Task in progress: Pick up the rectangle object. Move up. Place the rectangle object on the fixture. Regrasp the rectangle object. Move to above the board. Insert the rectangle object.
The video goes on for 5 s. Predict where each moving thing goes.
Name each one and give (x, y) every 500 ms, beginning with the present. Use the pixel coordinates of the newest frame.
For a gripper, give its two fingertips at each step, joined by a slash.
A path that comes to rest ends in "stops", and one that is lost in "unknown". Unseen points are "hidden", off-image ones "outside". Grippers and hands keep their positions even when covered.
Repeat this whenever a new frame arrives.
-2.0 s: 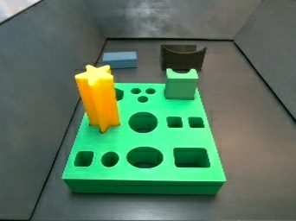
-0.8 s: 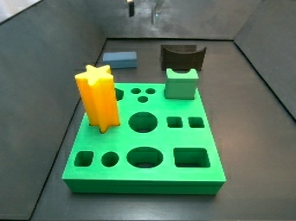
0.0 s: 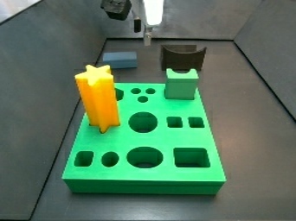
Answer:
blue rectangular block: (120, 60) (120, 60) (120, 60) (119, 59) (120, 59) (121, 55) (120, 48) (119, 33) (123, 24) (129, 20) (136, 16)
gripper: (148, 44)/(139, 33) (142, 54)/(135, 43) (133, 62)/(130, 49) (132, 65)/(131, 58) (132, 65)/(131, 59) (133, 64)/(132, 58) (133, 53)/(132, 47) (133, 40)/(132, 35) (132, 20)/(131, 15) (135, 11)/(132, 7) (153, 17)/(146, 14)

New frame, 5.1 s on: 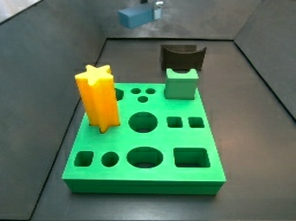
blue rectangular block: (137, 16) (150, 18) (162, 6) (178, 0) (185, 0) (185, 13) (185, 30) (184, 44) stops
gripper: (157, 17)/(148, 14) (166, 18)/(154, 16) (174, 5)/(161, 6) (182, 2)/(169, 3) (189, 3)/(176, 3) (190, 18)/(177, 18) (187, 41)/(175, 41) (187, 56)/(176, 56) (195, 55)/(170, 54) (199, 36)/(172, 35) (204, 21)/(175, 18)

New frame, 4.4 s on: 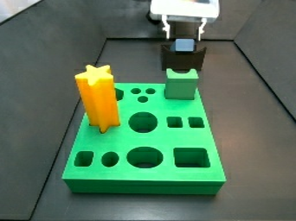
gripper: (198, 41)/(171, 39) (203, 23)/(174, 20) (210, 3)/outside (211, 3)/outside (210, 2)/outside outside outside outside (200, 17)/(170, 16) (196, 37)/(168, 37) (195, 49)/(169, 50)

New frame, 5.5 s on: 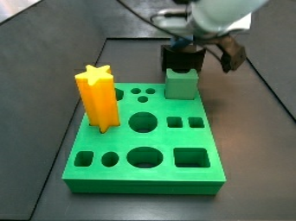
blue rectangular block: (184, 38) (188, 13) hidden hidden hidden hidden hidden (147, 0) (161, 22) (178, 49) (192, 78)
gripper: (191, 38)/(178, 39) (195, 13)/(181, 14) outside outside outside outside outside outside outside (194, 40)/(163, 39) (213, 75)/(182, 74)

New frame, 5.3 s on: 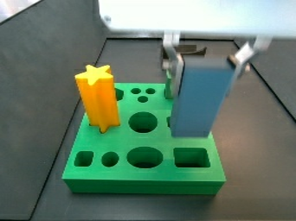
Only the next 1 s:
blue rectangular block: (200, 95) (200, 126) (203, 129)
gripper: (215, 96)/(185, 95) (215, 122)/(187, 122) (217, 126)/(190, 127)

